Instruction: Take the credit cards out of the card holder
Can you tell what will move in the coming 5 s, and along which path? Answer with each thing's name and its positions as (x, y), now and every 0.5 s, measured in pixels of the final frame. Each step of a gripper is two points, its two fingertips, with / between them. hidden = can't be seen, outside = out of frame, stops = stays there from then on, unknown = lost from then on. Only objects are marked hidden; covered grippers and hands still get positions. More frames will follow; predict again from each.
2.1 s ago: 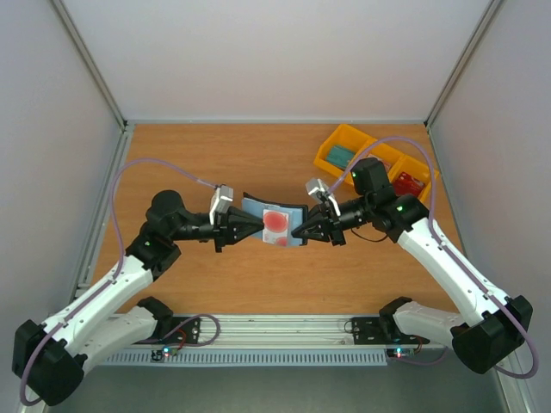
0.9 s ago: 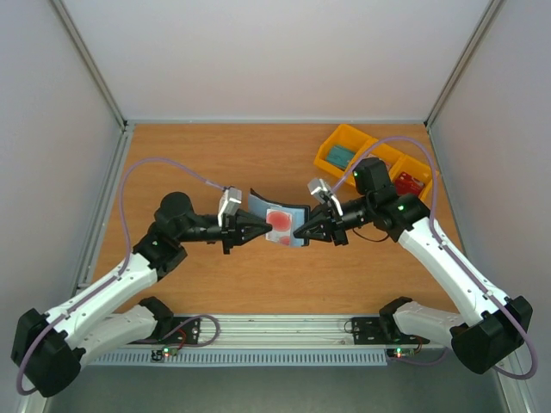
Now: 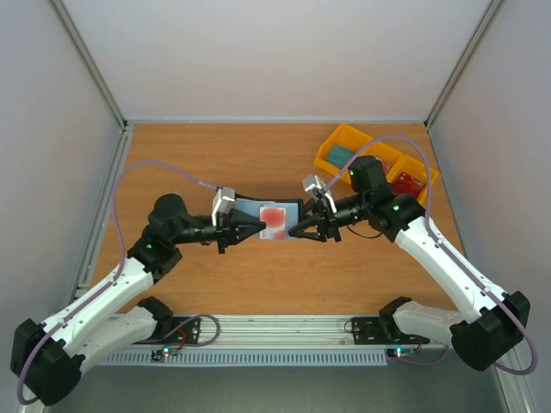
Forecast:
robot's right gripper: (290, 235)/(287, 224) (284, 225)/(284, 224) (286, 228)/(286, 226) (288, 229)/(288, 226) (290, 227)/(290, 226) (291, 228)/(290, 225) (286, 226)/(285, 224) (287, 226)/(287, 224) (290, 226)/(289, 224) (289, 225)/(289, 223) (294, 223)/(293, 221)

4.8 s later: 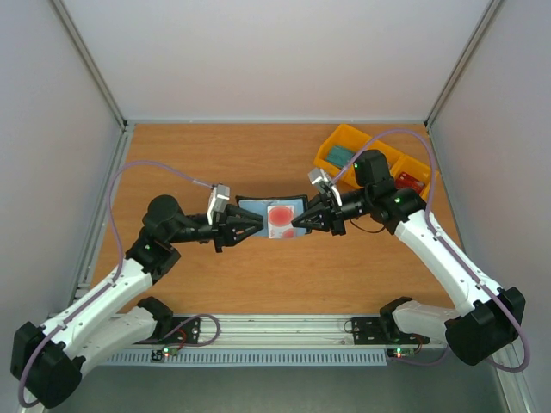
black card holder with blue sleeves: (273, 217) (272, 216) (272, 214) (271, 214) (272, 214) (273, 214) (286, 212) (287, 246) (294, 246) (300, 246) (300, 246)
white card with red circles: (281, 222) (279, 221) (277, 219) (277, 219) (276, 219) (271, 219) (251, 207) (251, 207) (252, 207) (255, 204) (264, 187)
robot's left gripper: (261, 217)/(262, 222) (271, 224)/(271, 224) (268, 222)/(268, 222) (267, 221)/(267, 221) (266, 221)/(266, 221) (260, 221)/(260, 221) (242, 213)/(242, 213) (241, 213)/(241, 213) (243, 211)/(243, 211) (246, 214)/(246, 214) (254, 194)/(254, 194)
robot's right gripper: (293, 223)/(293, 221) (293, 224)/(292, 223) (293, 227)/(292, 223) (293, 224)/(292, 222) (293, 225)/(292, 223) (295, 224)/(295, 222) (301, 222)/(301, 220) (298, 249)/(299, 249) (313, 250)/(318, 252) (334, 207)/(346, 194) (296, 192)/(299, 178)

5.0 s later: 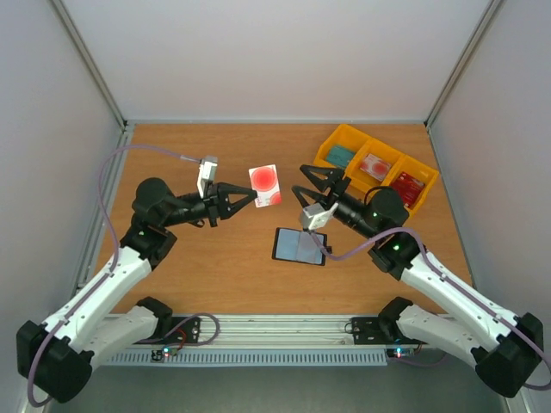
white card with red circles: (264, 185) (275, 184) (278, 190) (279, 191) hidden hidden (373, 169) stops
robot's left gripper: (254, 192)/(254, 192) (264, 187)/(264, 187) (267, 194)/(267, 194) (266, 189)/(267, 196) (226, 189)/(240, 197) (200, 226)/(221, 219) (190, 222)/(212, 216) stops
robot's right gripper: (296, 187)/(298, 174) (289, 178)/(290, 175) (280, 188)/(279, 186) (281, 187)/(281, 187) (351, 136)/(351, 136) (386, 153)/(386, 153) (382, 155)/(382, 155) (387, 158)/(388, 157) (381, 170)/(385, 161) (373, 165)/(381, 154) (368, 114)/(402, 93)

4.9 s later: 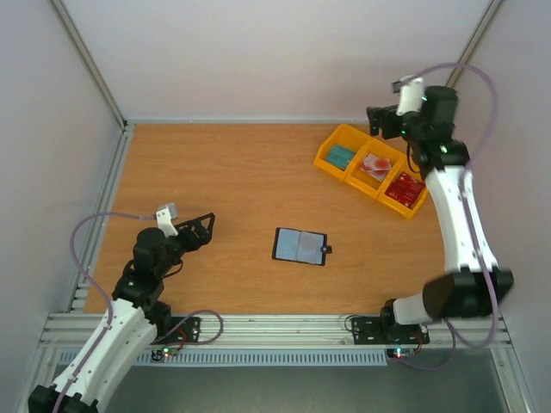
black card holder with blue sleeves: (300, 246) (300, 246) (300, 246) (297, 246) (295, 247) (297, 239) (297, 229) (292, 212) (289, 208) stops
robot's left gripper: (189, 221)/(212, 215) (193, 221)/(215, 216) (225, 239)/(244, 233) (257, 242)/(276, 238) (276, 243)/(290, 240) (285, 243)/(286, 243) (291, 227)/(291, 227) (275, 203)/(275, 205) (272, 204)/(272, 206) stops
robot's right gripper: (366, 120)/(397, 98) (319, 175)/(345, 161) (321, 254)/(339, 249) (319, 251)/(334, 247) (305, 244)/(315, 242) (307, 245)/(315, 243) (320, 218)/(329, 213) (324, 211)/(331, 191) (313, 217)/(316, 197) (312, 211)/(314, 193) (304, 213)/(305, 194)

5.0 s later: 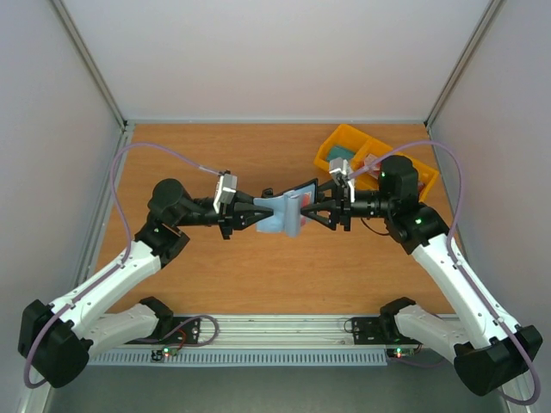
black card holder with blue sleeves: (286, 209) (283, 210) (287, 212) (281, 210) (276, 209) (280, 208) (315, 190) (289, 197) (273, 206) stops
white card with red circles: (302, 209) (297, 207) (303, 212) (296, 212) (290, 211) (293, 210) (324, 193) (299, 200) (284, 211) (280, 215) (278, 215)
robot's left gripper: (272, 206)/(272, 208) (273, 208)/(273, 210) (272, 207)/(272, 208) (264, 189)/(274, 211) (268, 196)/(271, 201) (269, 202)/(270, 204) (243, 185)/(254, 193) (264, 201)/(269, 211) (269, 209)/(271, 218) (270, 219)/(270, 219) (268, 216)/(268, 216)
robot's right gripper: (303, 214)/(304, 194) (292, 222)/(290, 196) (294, 215)/(293, 212) (291, 203)/(292, 202) (278, 210)/(278, 208) (289, 217)/(289, 211) (316, 193)/(317, 192) (301, 201)/(302, 200) (282, 213)/(282, 212) (280, 218)/(280, 216) (286, 223)/(285, 216)

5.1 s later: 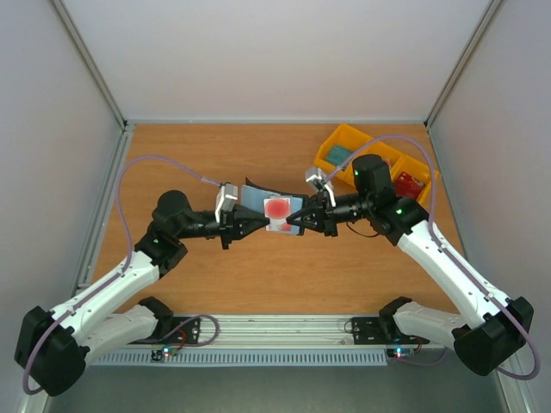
black card holder with blue sleeves: (274, 208) (281, 207) (299, 207) (288, 238) (285, 244) stops
white card with red circles: (277, 214) (276, 213) (267, 207) (265, 206) (264, 203) (258, 191) (256, 186) (257, 187) (256, 187) (256, 188) hidden
robot's left gripper: (268, 217)/(268, 217) (265, 216)/(265, 216) (257, 210)/(257, 210) (257, 211)/(257, 211) (257, 212)/(257, 212) (250, 197)/(250, 197) (248, 193)/(248, 193) (248, 194)/(248, 194) (248, 193)/(248, 193) (243, 186)/(249, 195) (224, 189)/(236, 196)
robot's right gripper: (288, 220)/(288, 218) (296, 220)/(296, 218) (311, 213)/(312, 212) (286, 239)/(286, 239) (294, 242)/(302, 242) (302, 213)/(308, 184) (272, 172)/(273, 162) (265, 183)/(262, 176) (258, 191)/(257, 189) (259, 188)/(259, 188) (332, 113)/(332, 113)

